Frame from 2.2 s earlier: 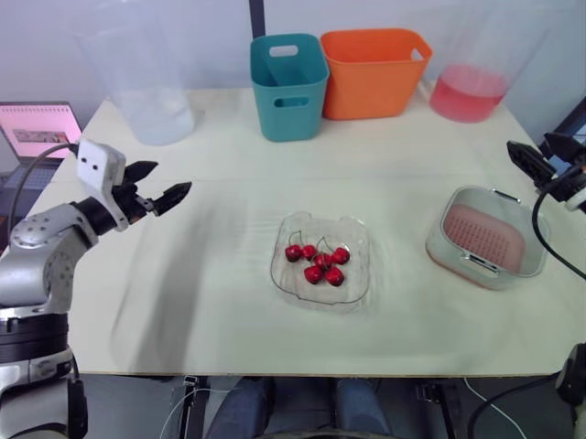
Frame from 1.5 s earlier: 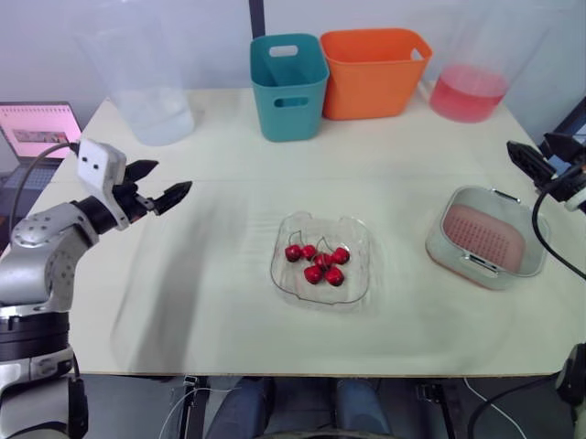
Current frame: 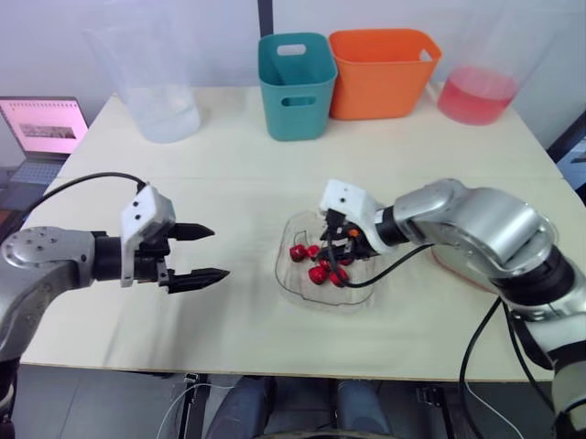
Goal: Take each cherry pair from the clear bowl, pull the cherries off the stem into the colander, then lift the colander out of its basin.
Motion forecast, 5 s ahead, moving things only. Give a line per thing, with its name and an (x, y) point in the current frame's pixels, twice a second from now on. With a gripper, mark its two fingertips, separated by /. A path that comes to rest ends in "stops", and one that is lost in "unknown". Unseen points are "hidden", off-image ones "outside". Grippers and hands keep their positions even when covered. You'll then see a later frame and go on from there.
red cherry: (298, 253) (296, 253) (296, 253) (308, 218) (311, 178) (297, 161) (296, 160) (290, 157) (275, 158) stops
red cherry: (313, 252) (311, 253) (313, 253) (329, 218) (333, 176) (322, 157) (321, 157) (314, 157) (300, 159) (302, 165) (305, 175)
red cherry: (339, 277) (334, 281) (330, 289) (332, 289) (330, 290) stops
green forked cherry stem: (300, 237) (299, 237) (299, 237) (314, 199) (317, 156) (305, 138) (303, 137) (297, 134) (283, 136) (286, 141) (290, 139)
left gripper: (215, 233)/(230, 272) (222, 230)/(238, 269) (225, 228)/(242, 266) (232, 182)/(249, 215) (264, 134)/(280, 157) (308, 117)/(321, 132) (317, 123)/(322, 127) (311, 121)/(317, 124) (297, 123)/(303, 128) (300, 130)/(306, 135) (302, 125)/(308, 131)
right gripper: (320, 238)/(316, 257) (311, 247)/(313, 262) (309, 247)/(313, 260) (329, 211)/(329, 224) (336, 168)/(335, 185) (324, 149)/(322, 167) (323, 150)/(321, 169) (325, 145)/(317, 182) (322, 146)/(305, 189) (303, 151)/(286, 189) (299, 164)/(284, 195)

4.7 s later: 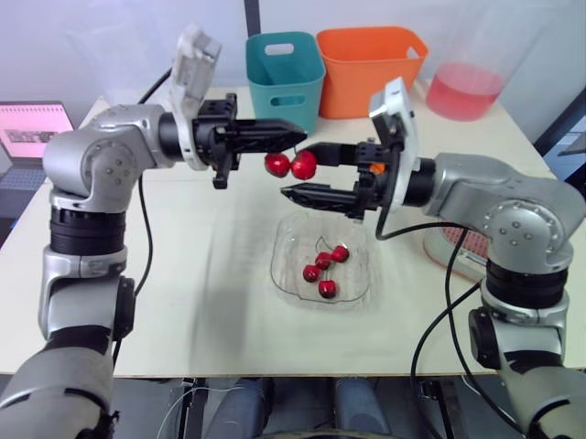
red cherry: (277, 165) (279, 157) (280, 149) (278, 162) (276, 175) (276, 181) (280, 176) (283, 174) (282, 176) (294, 199) (428, 216)
red cherry: (304, 165) (306, 184) (308, 203) (370, 212) (432, 221) (469, 227) hidden hidden hidden hidden (465, 226)
green forked cherry stem: (287, 142) (292, 137) (296, 132) (293, 146) (289, 161) (289, 167) (291, 161) (295, 160) (296, 161) (296, 149) (292, 168)
left gripper: (301, 131)/(308, 136) (303, 121)/(309, 126) (304, 111)/(310, 115) (300, 128)/(306, 132) (296, 145)/(302, 149) (295, 152)/(301, 156) (299, 144)/(305, 149) (302, 142)/(309, 146) (304, 142)/(310, 147) (305, 130)/(310, 134) (301, 151)/(306, 155)
right gripper: (297, 153)/(280, 190) (300, 174)/(287, 200) (304, 195)/(294, 209) (383, 192)/(363, 209) (462, 189)/(432, 208) (459, 183)/(427, 204) (334, 173)/(310, 196) (284, 167)/(258, 190) (278, 169)/(260, 182) (291, 192)/(277, 204) (424, 210)/(410, 220)

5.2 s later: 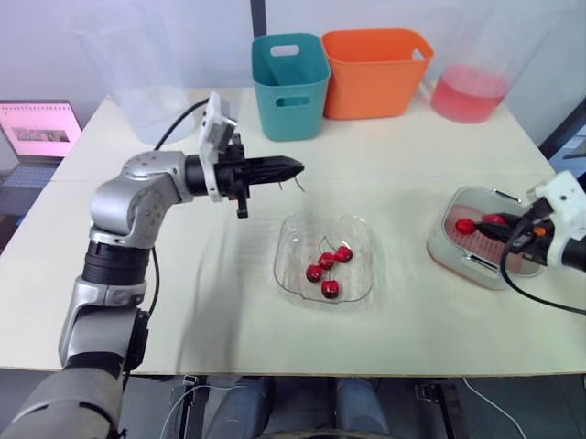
red cherry: (493, 222) (482, 241) hidden hidden hidden (483, 257) hidden hidden (495, 260) (496, 260) hidden
red cherry: (465, 226) (459, 215) hidden hidden hidden hidden hidden (460, 209) stops
red cherry: (314, 273) (312, 273) (312, 273) (314, 273) (311, 273) (310, 273) (312, 273) (312, 273) (301, 267) (297, 253) (293, 253)
red cherry: (330, 289) (328, 289) (327, 289) (329, 289) (327, 289) (326, 288) (328, 289) (328, 289) (320, 285) (314, 277) (310, 262)
green forked cherry stem: (290, 178) (266, 175) (222, 203) (187, 241) (185, 240) (183, 241) hidden hidden hidden hidden hidden
green forked cherry stem: (327, 273) (325, 273) (324, 273) (327, 273) (324, 273) (323, 273) (325, 273) (325, 273) (315, 268) (312, 258) (303, 250)
left gripper: (299, 164)/(304, 167) (272, 160)/(278, 164) (228, 189)/(234, 192) (179, 218)/(192, 224) (184, 200)/(203, 220) (219, 207)/(233, 240) (239, 239)/(247, 277) (252, 229)/(263, 266) (252, 228)/(264, 265) (247, 237)/(257, 273) (245, 232)/(255, 268)
right gripper: (488, 217)/(474, 225) (463, 176)/(439, 200) (375, 174)/(356, 213) (295, 205)/(289, 254) (348, 193)/(335, 238) (372, 201)/(359, 235) (325, 246)/(323, 264) (320, 247)/(318, 262) (311, 247)/(309, 261) (309, 243)/(310, 254) (311, 236)/(312, 252)

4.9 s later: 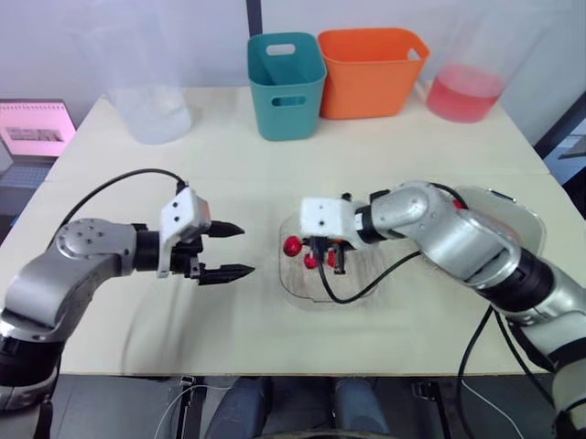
red cherry: (292, 246) (298, 280) (299, 287) (298, 287) (301, 276) (317, 222) (306, 181) (300, 182) (294, 183) (291, 188) (290, 194)
red cherry: (311, 261) (306, 265) (304, 266) (304, 266) (311, 256) (332, 205) (328, 168) (323, 172) (319, 177) (317, 184) (317, 192)
green forked cherry stem: (306, 245) (291, 269) (288, 274) (288, 273) (294, 260) (315, 202) (310, 159) (305, 161) (300, 164) (299, 169) (299, 176)
left gripper: (244, 231)/(255, 268) (245, 233)/(255, 270) (240, 241)/(246, 279) (239, 250)/(245, 289) (239, 238)/(247, 276) (258, 179)/(272, 211) (296, 143)/(311, 167) (300, 147)/(311, 163) (303, 152)/(311, 160) (305, 159)/(312, 164) (307, 168)/(312, 174)
right gripper: (310, 240)/(311, 253) (313, 221)/(315, 244) (315, 244)/(316, 269) (306, 254)/(307, 276) (313, 248)/(314, 261) (334, 197)/(332, 210) (334, 158)/(326, 177) (338, 157)/(325, 188) (343, 157)/(325, 199) (333, 165)/(315, 207) (314, 180)/(300, 213)

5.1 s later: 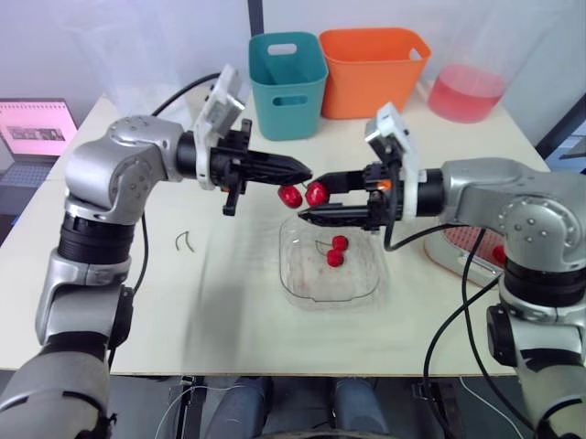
red cherry: (504, 255) (503, 256) (504, 256) (505, 254) (505, 253) (511, 255) hidden (515, 255) stops
red cherry: (290, 196) (289, 191) (288, 187) (285, 196) (284, 202) (281, 194) (284, 195) (286, 197) (287, 205) (320, 220) (428, 192)
red cherry: (317, 194) (320, 210) (346, 213) (419, 204) (483, 215) hidden hidden hidden hidden (471, 219) hidden
green forked cherry stem: (299, 177) (302, 176) (303, 174) (301, 182) (299, 188) (296, 179) (300, 180) (303, 183) (304, 182) (300, 177) (282, 191)
left gripper: (307, 170)/(312, 176) (307, 165)/(313, 169) (305, 161)/(311, 166) (302, 171)/(307, 176) (300, 178)/(305, 183) (296, 167)/(301, 171) (299, 168)/(305, 173) (303, 171)/(308, 176) (304, 170)/(309, 175) (301, 160)/(307, 166) (284, 177)/(289, 182)
right gripper: (310, 183)/(297, 214) (317, 202)/(305, 220) (346, 204)/(332, 222) (420, 196)/(405, 210) (447, 201)/(431, 217) (357, 183)/(342, 211) (301, 187)/(279, 220) (289, 189)/(265, 216) (285, 198)/(270, 212) (318, 213)/(304, 227) (416, 187)/(401, 200)

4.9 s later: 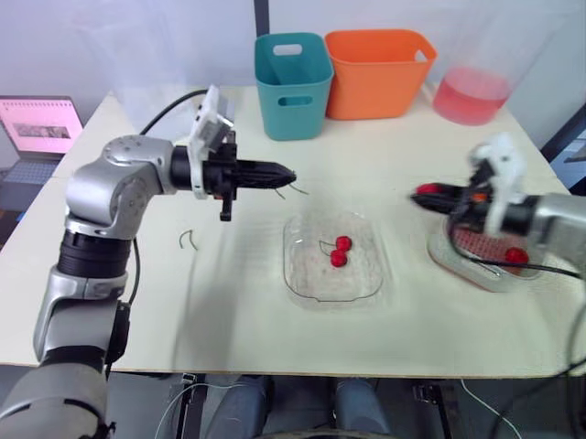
red cherry: (516, 257) hidden hidden hidden hidden hidden hidden hidden (504, 251) (504, 251) hidden
red cherry: (428, 192) hidden hidden hidden hidden hidden hidden hidden (474, 231) (475, 230) hidden
red cherry: (339, 259) (337, 258) (335, 258) (334, 258) (336, 259) (337, 257) (335, 251) (333, 247) hidden hidden (333, 250)
green forked cherry stem: (289, 187) (254, 208) (220, 230) (197, 249) (192, 262) (190, 270) hidden hidden hidden hidden hidden
green forked cherry stem: (327, 247) (325, 247) (323, 247) (322, 247) (325, 247) (324, 247) (321, 246) (318, 246) hidden hidden (316, 256)
left gripper: (291, 173)/(297, 177) (254, 194)/(260, 198) (216, 216)/(223, 218) (186, 223)/(195, 228) (167, 209)/(182, 222) (171, 212)/(186, 232) (209, 238)/(218, 267) (239, 258)/(243, 293) (240, 252)/(246, 287) (243, 249)/(249, 284) (247, 250)/(253, 284)
right gripper: (426, 187)/(410, 197) (375, 191)/(364, 212) (324, 195)/(317, 228) (300, 199)/(296, 239) (319, 203)/(313, 240) (328, 212)/(322, 246) (324, 227)/(319, 256) (319, 241)/(316, 263) (313, 245)/(312, 259) (309, 244)/(307, 258) (318, 242)/(318, 261)

